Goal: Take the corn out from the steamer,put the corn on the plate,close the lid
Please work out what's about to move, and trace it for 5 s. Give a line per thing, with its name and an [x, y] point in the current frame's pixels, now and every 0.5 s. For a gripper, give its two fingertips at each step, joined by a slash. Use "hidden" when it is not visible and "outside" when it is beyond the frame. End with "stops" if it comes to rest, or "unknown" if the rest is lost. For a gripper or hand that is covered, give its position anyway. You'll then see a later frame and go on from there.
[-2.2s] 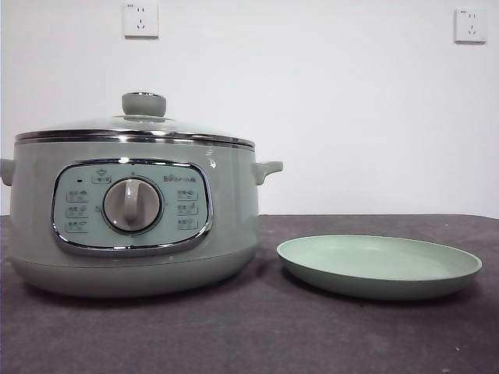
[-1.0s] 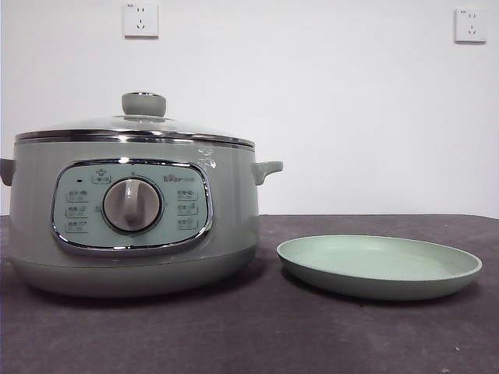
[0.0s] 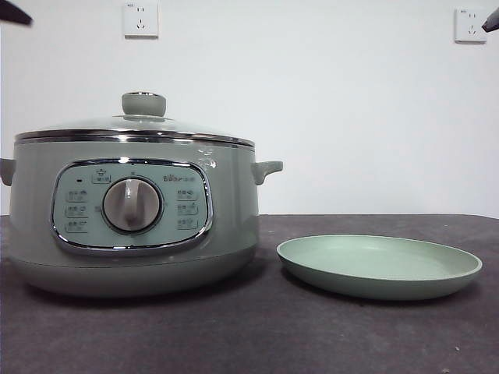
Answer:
glass lid with knob: [136, 127] [136, 127] [136, 127] [135, 127] [128, 110] [82, 5] hidden hidden hidden [56, 2] [60, 2]
yellow corn cob: hidden hidden hidden hidden hidden hidden hidden hidden [325, 27] [367, 102] [392, 213]
left gripper: [31, 23]/[66, 0] [99, 68]/[146, 39] [126, 114]/[174, 99] [129, 115]/[165, 109] [126, 107]/[161, 101] outside outside outside outside outside outside
right gripper: [470, 0]/[483, 29] [470, 0]/[483, 29] [471, 0]/[484, 30] [470, 0]/[483, 30] [447, 0]/[462, 30] [302, 7]/[337, 59] [145, 88]/[208, 120] [124, 185]/[167, 192] [230, 99]/[260, 96] [342, 107]/[367, 96] [368, 219]/[393, 206]

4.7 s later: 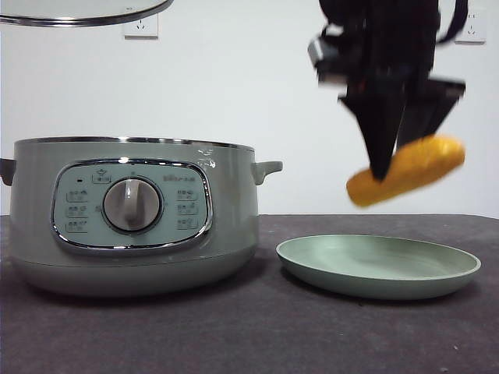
glass lid with knob: [56, 2] [63, 3] [71, 8] [81, 33] [115, 77] [130, 107] [136, 123] stops
yellow corn cob: [405, 171] [380, 249] [379, 255] stops
left gripper: outside outside outside outside [100, 53]/[139, 49] [122, 94]/[160, 88] [130, 113]/[167, 108] [128, 107]/[173, 100] [99, 49]/[147, 38] outside outside
right gripper: [379, 180]/[404, 165] [358, 252]/[384, 240] [353, 255]/[387, 241] [349, 216]/[398, 213] [370, 118]/[420, 123] [407, 89]/[461, 94] [423, 79]/[478, 83] [424, 79]/[479, 84] [423, 64]/[477, 70] outside outside

